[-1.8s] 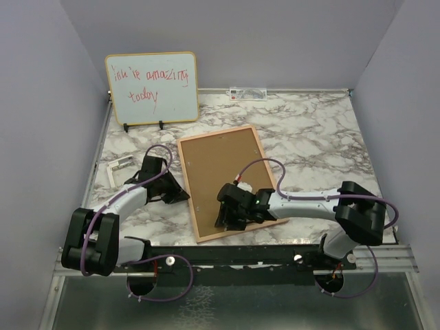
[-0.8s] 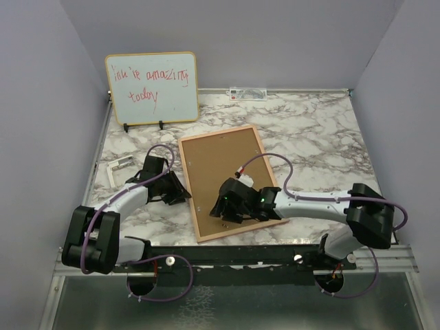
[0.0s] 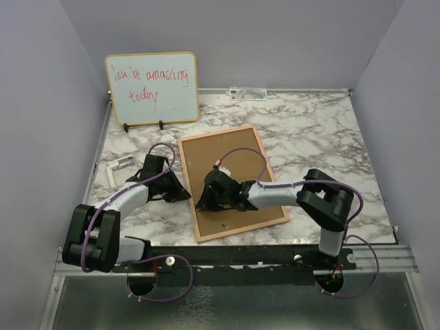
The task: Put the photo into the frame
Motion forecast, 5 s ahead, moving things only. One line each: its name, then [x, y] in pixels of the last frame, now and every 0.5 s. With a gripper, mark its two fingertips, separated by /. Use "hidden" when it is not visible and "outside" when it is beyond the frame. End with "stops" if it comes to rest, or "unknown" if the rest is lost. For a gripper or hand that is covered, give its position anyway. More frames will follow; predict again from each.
robot's left gripper: [189, 196]/[190, 196] [189, 196]/[190, 196] [188, 197]/[191, 195] [189, 197]/[193, 195] [189, 197]/[192, 195] [189, 197]/[192, 195] [186, 196]/[193, 192] [180, 183]/[187, 178] [182, 180]/[186, 178] stops
robot's right gripper: [196, 207]/[200, 208] [193, 206]/[197, 207] [207, 203]/[214, 205] [221, 218]/[228, 219] [216, 225]/[222, 226] [219, 228]/[226, 229] [205, 199]/[215, 200] [195, 161]/[203, 162] [186, 161]/[192, 161] [185, 163]/[190, 164] [183, 163]/[188, 165]

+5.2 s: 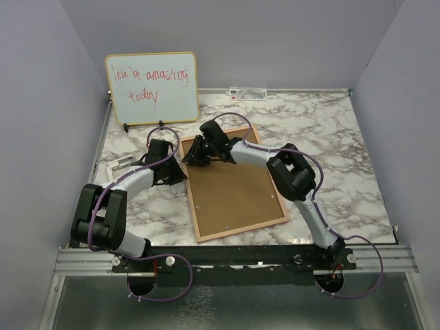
robot's right gripper: [183, 162]/[187, 165] [199, 159]/[205, 162] [235, 152]/[244, 155] [245, 149]/[254, 153] [250, 147]/[258, 149] [249, 148]/[258, 150] [245, 147]/[253, 149] [247, 149]/[255, 151] [248, 150]/[256, 151] stops

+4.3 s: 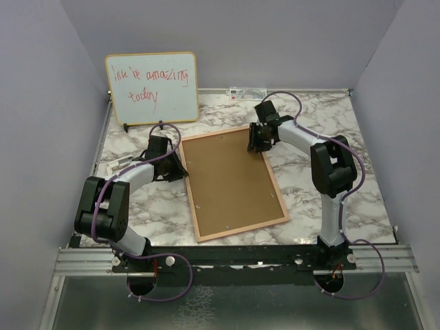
robot's right gripper: [250, 150]/[257, 151] [251, 149]/[259, 150] [252, 153]/[260, 154] [257, 186]/[265, 187] [264, 196]/[272, 197] [267, 196]/[275, 196] [260, 194]/[268, 194] [261, 194]/[268, 194] [264, 193]/[271, 193] [269, 190]/[276, 190] [264, 191]/[272, 191]

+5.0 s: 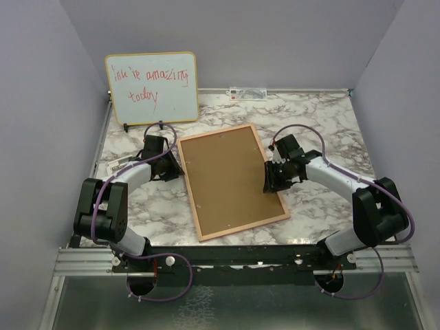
robot's left gripper: [178, 175]/[182, 173] [178, 175]/[182, 173] [175, 178]/[179, 176] [175, 178]/[179, 176] [175, 167]/[184, 163] [187, 128]/[199, 124] [200, 124]/[209, 123] [205, 128]/[208, 128] [205, 128]/[208, 128] [204, 128]/[207, 128] [197, 121]/[206, 118]
robot's right gripper: [264, 191]/[271, 191] [268, 193]/[275, 193] [270, 186]/[275, 187] [270, 174]/[276, 175] [271, 169]/[282, 170] [239, 143]/[246, 146] [222, 132]/[227, 138] [217, 129]/[220, 134] [217, 126]/[219, 132] [219, 128]/[222, 134] [238, 126]/[248, 129]

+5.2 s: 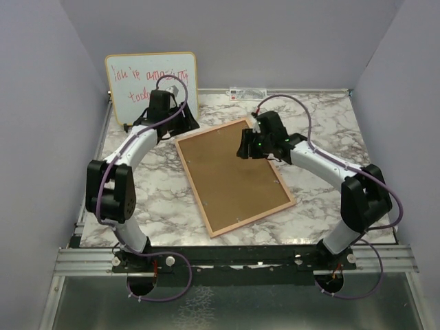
pink wooden picture frame: [232, 173] [232, 173] [232, 173] [231, 168] [229, 159] [225, 156] [223, 156] [222, 155] [221, 149] [222, 147] [233, 140]
robot's left gripper: [187, 129]/[198, 125] [161, 153]/[173, 144] [156, 181]/[167, 170] [155, 187]/[166, 175] [166, 175]/[179, 165] [192, 172]/[201, 162] [198, 166]/[200, 163] [196, 158]/[199, 155] [201, 152]/[204, 148] [204, 150]/[206, 146] [204, 140]/[213, 127]
robot's right gripper: [237, 155]/[248, 155] [196, 176]/[206, 171] [187, 183]/[196, 179] [194, 182]/[195, 181] [191, 155]/[192, 155] [188, 151]/[189, 151] [184, 149]/[191, 148] [199, 138]/[221, 132] [193, 181]/[212, 166] [212, 177]/[219, 170] [216, 166]/[220, 163]

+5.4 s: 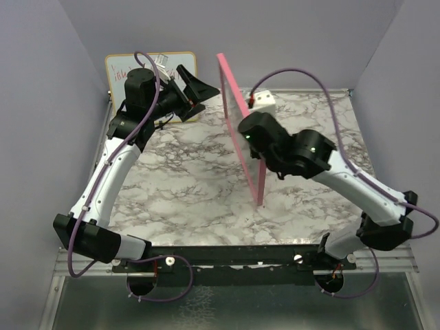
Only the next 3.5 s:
pink wooden picture frame: [242, 134] [243, 138] [234, 151] [222, 165] [222, 174] stops
robot's left gripper: [205, 105]/[218, 90] [202, 119]/[217, 107] [184, 153]/[203, 145] [169, 161]/[188, 153] [165, 164]/[184, 156] [164, 165]/[184, 157] [154, 146]/[176, 137] [127, 138]/[152, 127]
robot's right gripper: [254, 140]/[259, 138] [272, 145]/[277, 146] [267, 176]/[270, 177] [261, 198]/[264, 199] [262, 211]/[270, 214] [269, 197]/[281, 203] [292, 158]/[306, 167] [335, 141]/[358, 157]

